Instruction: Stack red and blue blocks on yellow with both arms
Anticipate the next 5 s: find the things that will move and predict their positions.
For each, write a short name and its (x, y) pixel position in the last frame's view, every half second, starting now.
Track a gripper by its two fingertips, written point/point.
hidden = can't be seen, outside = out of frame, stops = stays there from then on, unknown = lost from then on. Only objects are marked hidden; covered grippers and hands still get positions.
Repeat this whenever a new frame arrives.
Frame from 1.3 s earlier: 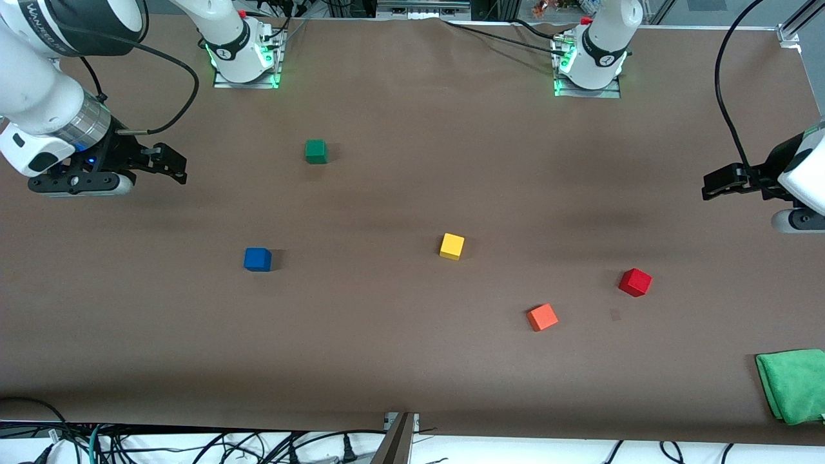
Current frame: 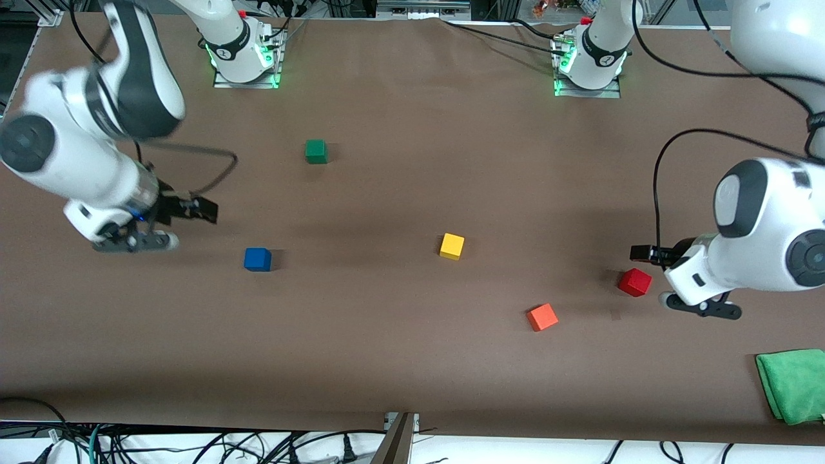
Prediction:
blue block: (258, 259) (258, 259) (258, 259) (251, 252) (240, 242) (230, 232) (231, 232) (232, 231) (234, 231) (237, 231) (245, 232)
red block: (634, 282) (634, 282) (634, 282) (620, 282) (600, 282) (578, 281) (532, 267) (486, 252) (454, 241) stops
robot's left gripper: (635, 257)/(677, 265) (625, 273)/(660, 287) (618, 271)/(651, 287) (621, 270)/(653, 286) (625, 274)/(643, 284) (569, 271)/(587, 284) (474, 237)/(494, 247) (448, 234)/(467, 242) stops
robot's right gripper: (171, 224)/(213, 222) (221, 262)/(255, 264) (242, 260)/(270, 261) (245, 258)/(264, 259) (212, 237)/(236, 237) (217, 230)/(242, 229) (219, 230)/(244, 229) (220, 229)/(245, 229) (220, 229)/(245, 229) (224, 228)/(249, 229) (232, 229)/(257, 231)

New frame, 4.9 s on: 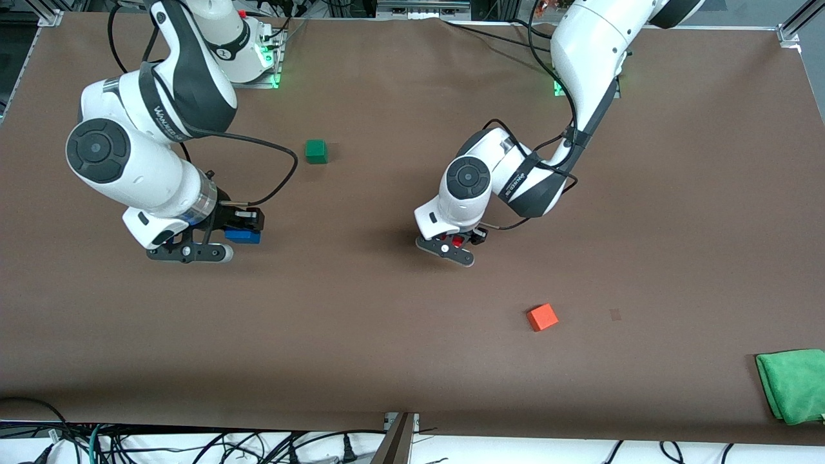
blue block: (242, 232) (252, 231) (263, 229) (269, 231) (355, 238) (429, 236) (446, 236) (456, 236) stops
robot's left gripper: (444, 232)/(463, 240) (446, 235)/(466, 242) (445, 235)/(465, 242) (471, 260)/(510, 269) (573, 289)/(618, 290) (694, 220)/(750, 215) (708, 198)/(763, 193) stops
robot's right gripper: (230, 229)/(255, 230) (235, 229)/(260, 231) (249, 226)/(275, 229) (255, 227)/(280, 230) (348, 231)/(370, 239) (416, 231)/(437, 240) (442, 233)/(462, 240) (446, 234)/(466, 241) (444, 233)/(469, 241) (426, 232)/(460, 245) (341, 229)/(379, 249)

